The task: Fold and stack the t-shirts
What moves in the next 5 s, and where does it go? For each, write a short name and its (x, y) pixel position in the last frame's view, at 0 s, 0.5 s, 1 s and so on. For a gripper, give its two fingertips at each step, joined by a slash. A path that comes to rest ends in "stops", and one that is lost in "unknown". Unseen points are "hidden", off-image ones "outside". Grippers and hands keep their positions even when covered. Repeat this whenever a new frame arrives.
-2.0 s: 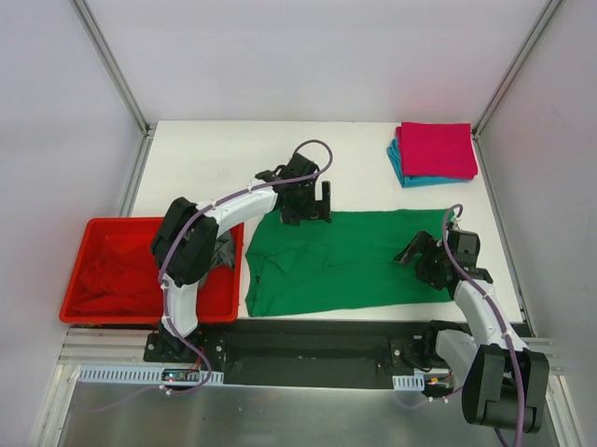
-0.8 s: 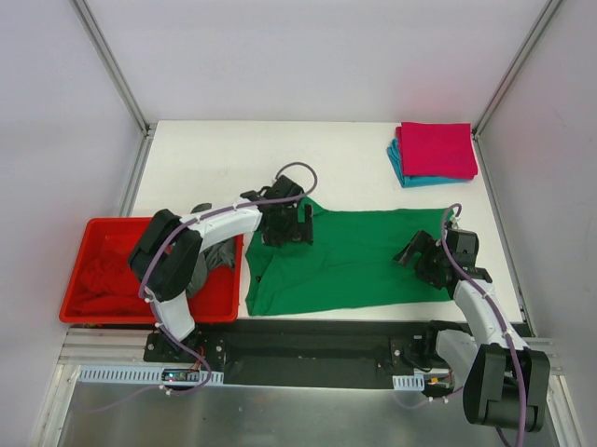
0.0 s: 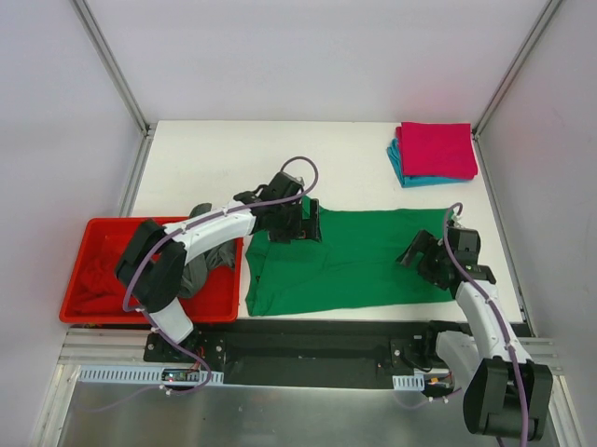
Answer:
green t-shirt: (347, 258) (347, 258) (347, 258) (347, 258) (347, 258) (347, 258) (347, 258) (349, 258) (354, 260) (359, 267) (361, 271)
robot's left gripper: (291, 240)/(320, 238) (281, 190)/(309, 182) (277, 181)/(301, 176) (285, 182)/(290, 181) (286, 184)/(287, 183) (289, 185)/(289, 185) (289, 185)/(290, 185) (286, 194)/(287, 194) (283, 217)/(284, 217) (271, 239)/(272, 239) (268, 263)/(269, 263)
robot's right gripper: (399, 259)/(423, 274) (425, 227)/(451, 245) (434, 230)/(460, 249) (437, 231)/(464, 251) (441, 212)/(467, 229) (447, 200)/(462, 208) (448, 211)/(454, 214) (449, 214)/(449, 214) (454, 212)/(455, 212) (458, 212)/(458, 212) (456, 216)/(457, 216)

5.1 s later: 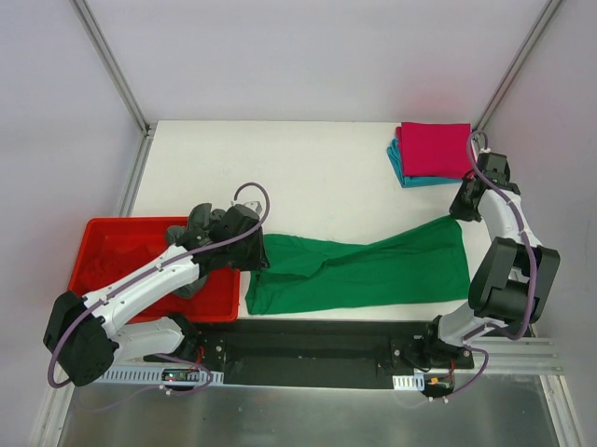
green t-shirt: (361, 271) (359, 273) (357, 275) (355, 277) (354, 277) stops
robot's left gripper: (268, 265)/(269, 265) (266, 278)/(266, 278) (265, 285)/(266, 285) (266, 286)/(267, 286) (272, 266)/(272, 266) (267, 265)/(268, 265) (267, 266)/(268, 266) (268, 270)/(269, 270) (270, 296)/(272, 295) (260, 300)/(289, 297) (277, 283)/(307, 279)
robot's right gripper: (456, 216)/(456, 216) (457, 235)/(459, 236) (457, 232)/(485, 246) (375, 249)/(401, 253) (304, 301)/(323, 291) (293, 288)/(310, 279) (307, 280)/(308, 279) (313, 285)/(313, 285) (322, 296)/(323, 296) (324, 303)/(350, 285) (364, 274)/(395, 274)

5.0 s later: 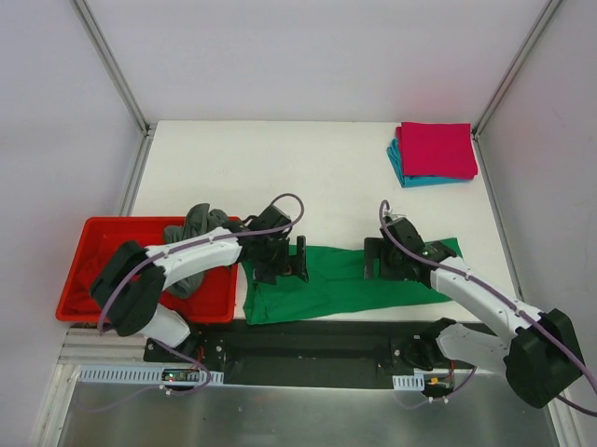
green t-shirt: (351, 279) (353, 259) (337, 248) (337, 248) (334, 229) (330, 208) stops
robot's left gripper: (277, 282)/(308, 279) (294, 226)/(320, 214) (320, 154)/(335, 138) (306, 163)/(328, 151) (317, 212)/(341, 204) (319, 171)/(339, 158) (317, 177)/(340, 171) (302, 283)/(330, 287) (310, 281)/(323, 281) (316, 281)/(317, 281) (314, 283)/(315, 283)
robot's right gripper: (365, 273)/(396, 274) (356, 267)/(385, 271) (311, 289)/(334, 283) (336, 284)/(363, 278) (337, 296)/(364, 293) (328, 278)/(354, 272) (347, 264)/(376, 260) (357, 270)/(388, 266) (354, 274)/(382, 270) (366, 274)/(384, 273) (370, 278)/(373, 278)

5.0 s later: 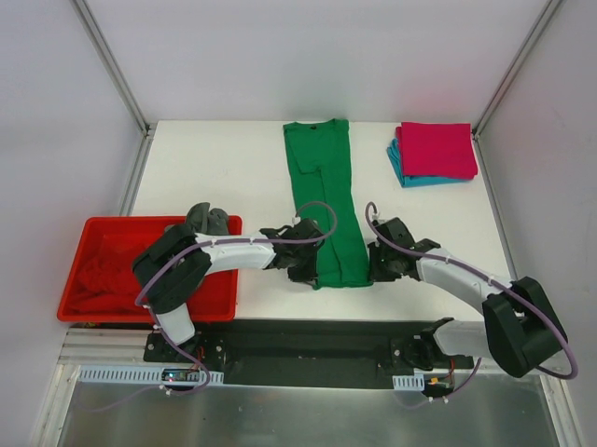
green t-shirt: (327, 205) (325, 213) (322, 221) (321, 214) (320, 207) (320, 204) (320, 204) (320, 204) (320, 204) (321, 209) (322, 221)
robot's left gripper: (314, 284)/(315, 284) (304, 321)/(305, 321) (303, 292)/(304, 292) (299, 239)/(300, 238) (294, 217)/(295, 217) (294, 211)/(295, 211) (282, 213)/(309, 209) (272, 262)/(298, 256) (287, 260)/(299, 256) (296, 255)/(297, 255) (294, 256)/(295, 256)
robot's right gripper: (369, 279)/(370, 279) (363, 319)/(363, 319) (359, 298)/(359, 298) (350, 231)/(350, 231) (346, 206)/(346, 206) (346, 200)/(347, 200) (339, 200)/(362, 202) (345, 250)/(362, 252) (347, 252)/(353, 253) (346, 252)/(346, 252) (361, 257)/(361, 257)

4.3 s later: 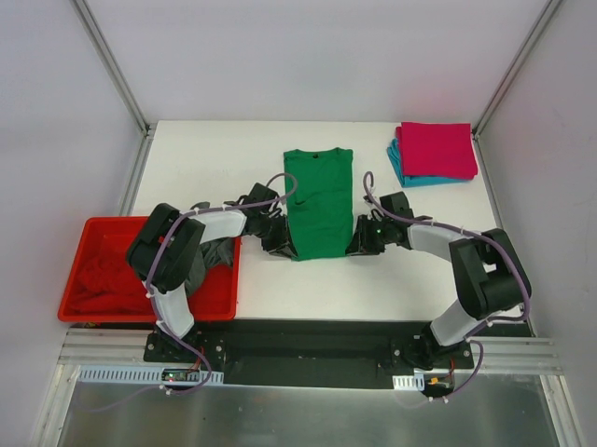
green t-shirt: (320, 204) (322, 216) (323, 228) (322, 252) (319, 278) (323, 269) (325, 261) (331, 257) (333, 252) stops
robot's left gripper: (295, 256)/(298, 255) (294, 255)/(295, 255) (290, 269)/(291, 269) (276, 291)/(276, 291) (271, 291)/(271, 291) (281, 252)/(282, 252) (299, 224)/(299, 223) (315, 217)/(316, 217) (303, 215)/(330, 211) (305, 237)/(332, 237) (301, 263)/(327, 262)
robot's right gripper: (346, 252)/(350, 252) (357, 257)/(357, 257) (359, 272)/(359, 272) (350, 316)/(350, 316) (349, 331)/(349, 331) (358, 288)/(358, 288) (373, 257)/(373, 257) (382, 248)/(382, 248) (387, 246)/(396, 250) (345, 243)/(364, 249) (328, 221)/(345, 232)

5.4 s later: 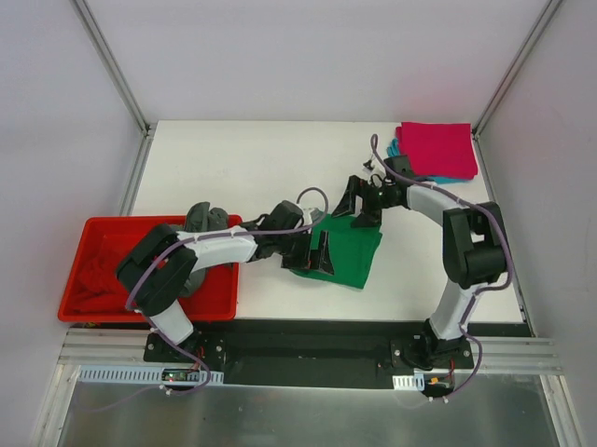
green t-shirt: (338, 250) (335, 250) (334, 250) (335, 249) (336, 249) (334, 248) (330, 246) (341, 219) (376, 175) (402, 147) (410, 134)
robot's left gripper: (309, 270)/(334, 272) (312, 236)/(337, 238) (318, 223)/(341, 219) (314, 222)/(338, 217) (258, 227)/(284, 228) (228, 268)/(256, 262) (226, 271)/(254, 265) (219, 269)/(248, 261) (206, 270)/(236, 260) (197, 257)/(228, 245) (194, 257)/(227, 244)
robot's right gripper: (332, 216)/(351, 224) (340, 242)/(361, 245) (341, 251)/(361, 258) (351, 244)/(373, 251) (373, 238)/(398, 246) (360, 253)/(383, 263) (358, 254)/(365, 256) (361, 216)/(361, 216) (397, 163)/(398, 162) (416, 133)/(416, 133) (426, 114)/(426, 113)

